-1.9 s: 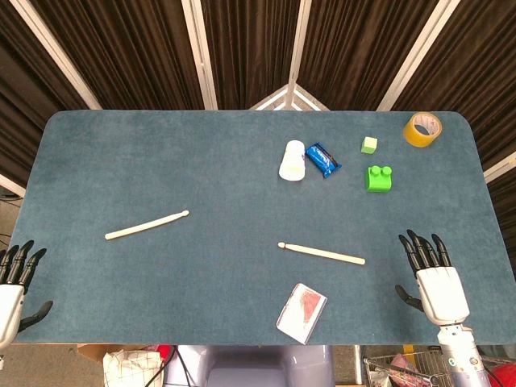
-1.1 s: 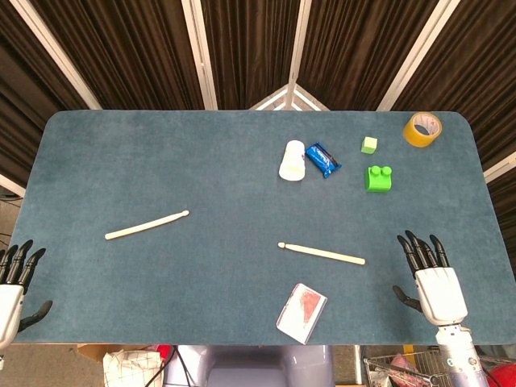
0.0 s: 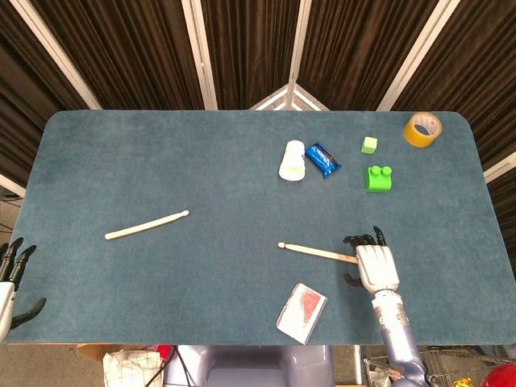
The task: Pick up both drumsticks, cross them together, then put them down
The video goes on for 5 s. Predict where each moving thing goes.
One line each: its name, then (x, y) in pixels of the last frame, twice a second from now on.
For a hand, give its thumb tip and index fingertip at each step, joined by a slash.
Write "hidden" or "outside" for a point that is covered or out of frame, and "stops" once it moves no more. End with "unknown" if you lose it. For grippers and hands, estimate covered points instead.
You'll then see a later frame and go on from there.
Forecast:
wooden drumstick: (322, 253) (322, 253) (322, 253) (322, 253) (322, 253) (321, 254) (320, 256) (321, 255) (317, 252) (321, 231) (324, 215)
left robot hand: (45, 299)/(36, 247) (45, 298)/(36, 246) (44, 298)/(35, 245) (46, 297)/(36, 245) (45, 297)/(36, 245) (46, 298)/(38, 246) (45, 298)/(36, 245) (44, 297)/(36, 245) (44, 293)/(36, 244) (33, 282)/(26, 234) (32, 268)/(26, 225)
right robot hand: (345, 275)/(344, 241) (338, 265)/(336, 239) (338, 265)/(337, 245) (335, 264)/(333, 246) (334, 263)/(334, 249) (334, 263)/(333, 249) (332, 264)/(331, 251) (332, 264)/(331, 252) (328, 260)/(328, 249) (331, 240)/(333, 229) (335, 225)/(338, 214)

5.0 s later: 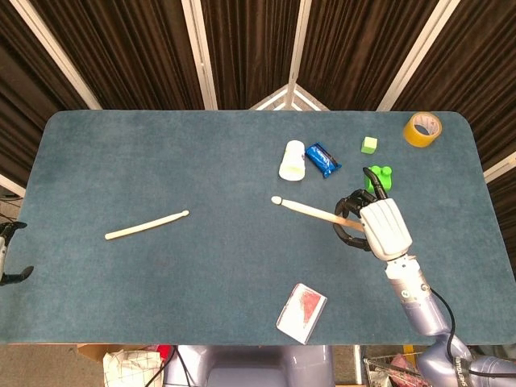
wooden drumstick: (324, 215) (327, 212) (328, 210) (337, 210) (345, 207) (352, 207) (354, 206) (355, 205) (357, 204) (360, 204) (362, 204)
left robot hand: (32, 268)/(26, 225) (52, 248)/(45, 214) (89, 237)/(85, 213) (107, 239)/(106, 216) (123, 240)/(122, 216) (134, 242)/(132, 223) (136, 246)/(135, 229) (137, 248)/(137, 232) (136, 247)/(137, 231) (133, 245)/(134, 229) (133, 245)/(134, 228)
right robot hand: (335, 225)/(338, 214) (337, 222)/(340, 210) (338, 219)/(341, 207) (347, 219)/(350, 207) (354, 217)/(358, 205) (360, 217)/(364, 205) (363, 216)/(367, 204) (364, 216)/(368, 204) (366, 215)/(370, 203) (369, 215)/(373, 203) (371, 214)/(375, 202)

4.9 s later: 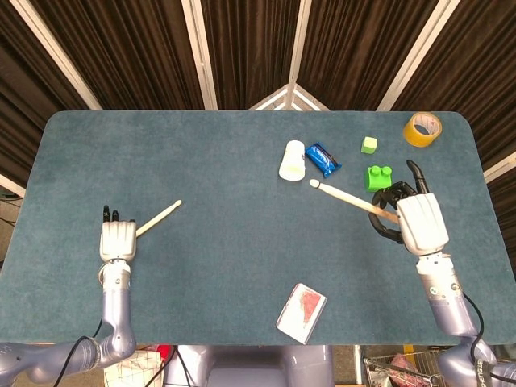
wooden drumstick: (362, 204) (364, 202) (364, 202) (361, 198) (356, 193) (339, 195) (299, 187) (268, 182) (260, 193) (257, 196) (261, 197)
wooden drumstick: (148, 227) (150, 230) (156, 223) (157, 211) (145, 204) (166, 198) (209, 210) (218, 206) (226, 208) (236, 209) (244, 207)
left robot hand: (132, 245)/(133, 228) (135, 244)/(136, 228) (137, 237)/(141, 221) (138, 219)/(139, 207) (137, 217)/(133, 207) (155, 212)/(152, 202) (191, 221)/(189, 209) (201, 219)/(198, 208) (209, 221)/(207, 209) (218, 222)/(216, 210) (225, 222)/(223, 209)
right robot hand: (371, 214)/(375, 202) (373, 213)/(377, 201) (373, 212)/(377, 200) (371, 208)/(375, 196) (364, 205)/(368, 193) (347, 205)/(351, 193) (312, 198)/(314, 185) (282, 193)/(285, 180) (275, 204)/(277, 191) (272, 208)/(274, 195) (276, 209)/(278, 195)

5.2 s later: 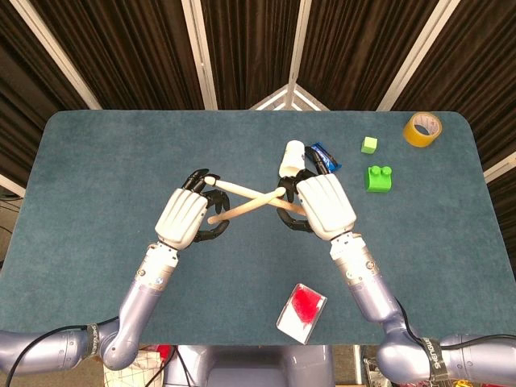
wooden drumstick: (264, 198) (267, 198) (270, 198) (299, 196) (329, 203) (330, 214) (336, 214) (341, 212) (342, 212) (334, 220) (319, 237)
wooden drumstick: (247, 206) (244, 205) (239, 202) (210, 216) (149, 217) (136, 230) (138, 235) (138, 237) stops
left robot hand: (227, 221)/(226, 209) (226, 219)/(224, 207) (223, 217)/(221, 205) (193, 228)/(192, 215) (127, 224)/(129, 212) (115, 233)/(123, 220) (120, 236)/(127, 223) (120, 237)/(129, 222) (117, 232)/(129, 210) (102, 217)/(113, 184) (81, 193)/(85, 153)
right robot hand: (279, 210)/(281, 196) (282, 210)/(284, 196) (285, 210)/(287, 197) (312, 208)/(314, 195) (342, 213)/(344, 201) (341, 222)/(343, 211) (346, 222)/(348, 211) (351, 220)/(353, 209) (353, 220)/(354, 209) (346, 228)/(345, 215) (332, 243)/(327, 228)

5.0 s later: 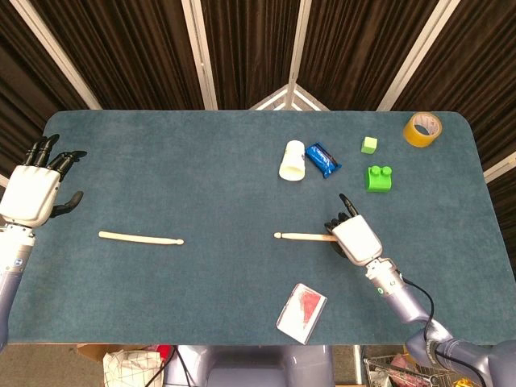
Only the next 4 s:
wooden drumstick: (319, 237) (318, 241) (332, 241) (341, 243) stops
left robot hand: (81, 193)/(85, 153) (77, 193)/(81, 156) (74, 193)/(78, 156) (76, 194)/(80, 159) (75, 194)/(79, 162) (73, 193)/(76, 160) (69, 193)/(68, 149) (70, 234)/(72, 182) (56, 281)/(50, 227)
right robot hand: (332, 243)/(327, 228) (331, 246)/(325, 231) (344, 246)/(339, 231) (353, 248)/(347, 233) (353, 248)/(348, 232) (354, 244)/(348, 224) (355, 239)/(345, 205) (368, 243)/(369, 194) (400, 269)/(410, 214)

